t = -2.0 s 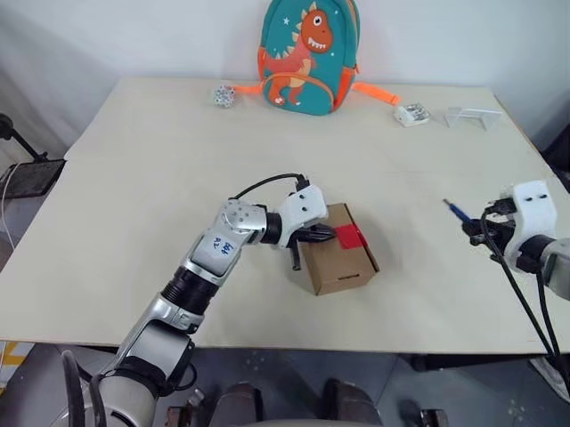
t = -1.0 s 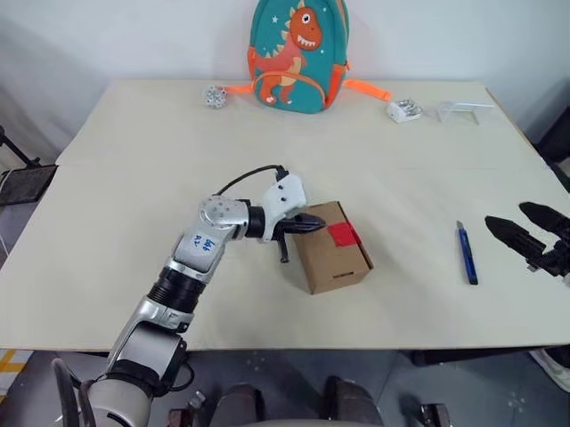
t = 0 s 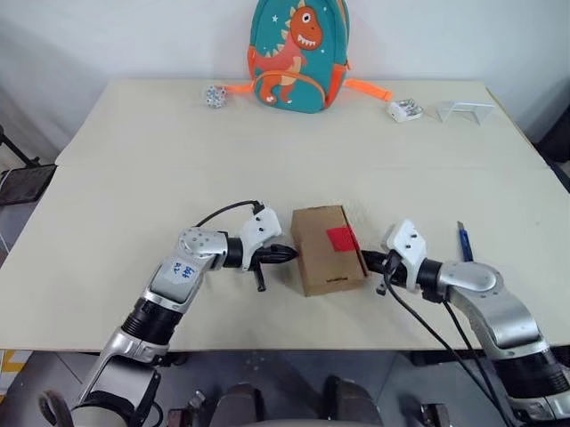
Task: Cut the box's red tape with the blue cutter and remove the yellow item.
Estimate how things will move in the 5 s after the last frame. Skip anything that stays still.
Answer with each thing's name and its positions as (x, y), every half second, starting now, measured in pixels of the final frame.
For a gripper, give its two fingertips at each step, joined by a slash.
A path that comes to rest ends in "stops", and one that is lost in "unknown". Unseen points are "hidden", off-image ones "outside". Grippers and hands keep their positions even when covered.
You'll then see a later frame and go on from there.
left gripper: (298, 253)/(298, 255) (292, 259)/(292, 262) (306, 253)/(306, 256) (322, 246)/(322, 248) (327, 242)/(327, 245) (325, 242)/(325, 245) (325, 243)/(325, 245) (329, 244)/(329, 247) (328, 245)/(328, 247) (322, 245)/(322, 247) (319, 242)/(319, 245)
right gripper: (359, 254)/(358, 257) (354, 260)/(354, 263) (356, 253)/(356, 256) (354, 247)/(354, 250) (342, 249)/(342, 252) (350, 251)/(350, 254) (350, 251)/(350, 254) (356, 252)/(356, 255) (376, 261)/(376, 264) (374, 244)/(374, 246) (355, 242)/(355, 245)

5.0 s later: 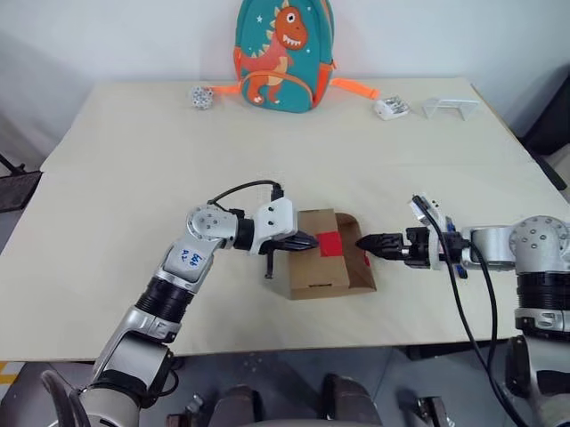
cardboard box with red tape: (330, 254) (330, 254) (330, 254) (330, 255) (331, 255) (341, 249) (368, 222) (364, 219) (360, 220) (354, 221) (345, 228)
left gripper: (319, 242)/(319, 245) (318, 241)/(318, 244) (316, 240)/(316, 243) (316, 240)/(316, 243) (318, 240)/(318, 243) (323, 238)/(323, 240) (333, 230)/(333, 232) (328, 231)/(328, 234) (320, 223)/(320, 226) (309, 209)/(309, 212) (343, 219)/(343, 222)
right gripper: (355, 242)/(355, 245) (342, 245)/(343, 248) (347, 245)/(348, 248) (347, 253)/(349, 257) (348, 257)/(350, 260) (359, 250)/(361, 253) (388, 216)/(390, 219) (381, 211)/(382, 214) (375, 209)/(376, 211) (369, 206)/(370, 209) (367, 213)/(368, 216)

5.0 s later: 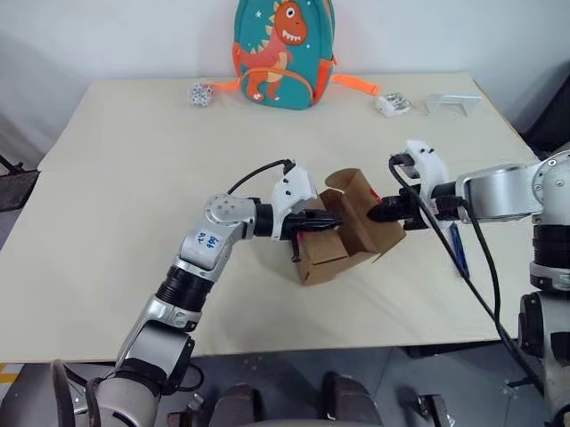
cardboard box with red tape: (345, 228) (341, 228) (341, 225) (338, 222) (337, 224) (331, 229) (330, 233) (336, 235) (345, 229) stops
yellow plush toy: hidden (330, 239) (326, 238) (316, 236) (309, 238) (297, 252) (302, 253) (309, 253) stops
left gripper: (343, 219)/(343, 222) (309, 207)/(309, 210) (312, 216)/(312, 218) (299, 220)/(299, 223) (292, 224)/(292, 226) (269, 251)/(269, 254) (276, 257)/(276, 260) (279, 249)/(279, 252) (280, 238)/(280, 241) (241, 232)/(243, 240) (165, 216)/(177, 257)
right gripper: (367, 213)/(368, 216) (369, 213)/(370, 215) (368, 208)/(369, 211) (370, 202)/(371, 205) (375, 205)/(376, 208) (375, 204)/(376, 206) (368, 213)/(369, 215) (372, 218)/(374, 221) (371, 198)/(381, 202) (413, 147)/(396, 165) (400, 199)/(387, 248)

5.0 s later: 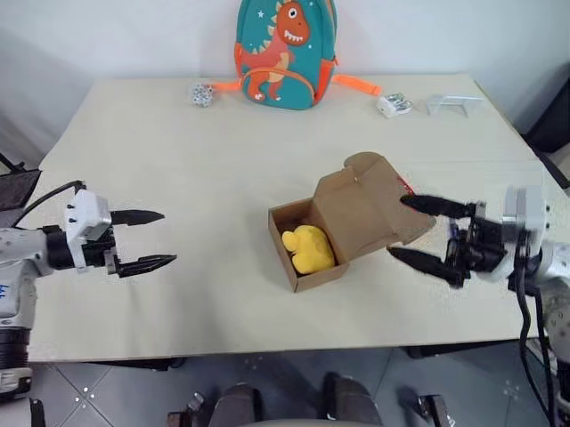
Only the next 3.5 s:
cardboard box with red tape: (341, 228) (346, 228) (348, 229) (349, 228) (354, 227) (356, 222) stops
yellow plush toy: (309, 249) (314, 249) (316, 251) (322, 248) (312, 234) (174, 229) (149, 255) (139, 260)
left gripper: (165, 216)/(177, 257) (276, 203)/(276, 246) (308, 223)/(313, 256) (318, 238)/(322, 247) (304, 223)/(307, 227) (160, 222)/(167, 228) (128, 241)/(147, 256) (76, 244)/(105, 276)
right gripper: (400, 199)/(387, 248) (407, 214)/(397, 274) (411, 206)/(398, 268) (423, 198)/(403, 256) (426, 193)/(407, 248) (383, 197)/(373, 258) (354, 235)/(353, 298) (387, 228)/(379, 284)

